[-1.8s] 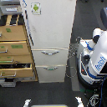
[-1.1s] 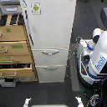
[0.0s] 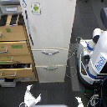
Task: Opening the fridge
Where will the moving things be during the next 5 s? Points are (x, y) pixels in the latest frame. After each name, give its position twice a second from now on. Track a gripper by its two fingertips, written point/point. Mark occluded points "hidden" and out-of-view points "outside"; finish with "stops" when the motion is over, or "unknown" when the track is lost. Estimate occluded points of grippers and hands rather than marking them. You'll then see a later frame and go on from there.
robot's right gripper: (34, 86)/(40, 92) (34, 77)/(40, 82) (28, 65)/(36, 67) (23, 51)/(31, 50) (26, 43)/(34, 44) (28, 39)/(36, 40) (29, 37)/(37, 38) (26, 35)/(34, 37) (26, 30)/(34, 32) (27, 28)/(33, 29) (28, 31)/(33, 32)

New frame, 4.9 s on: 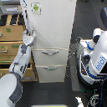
white fridge door: (49, 23) (49, 23) (49, 23) (49, 23) (48, 25) (49, 30) (59, 37) (73, 42) (83, 42) (89, 39) (91, 36)
robot's right gripper: (28, 30)/(33, 31) (29, 32)/(32, 33) (29, 33)/(31, 33) (29, 33)/(31, 33) (29, 38)/(31, 39) (31, 48)/(33, 49) (49, 69)/(49, 69) (50, 76)/(50, 76) (73, 68)/(74, 70) (105, 64)/outside outside

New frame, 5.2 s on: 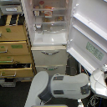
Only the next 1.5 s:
robot's right gripper: outside (66, 65)/(73, 79) (38, 59)/(48, 65) (11, 62)/(23, 64)

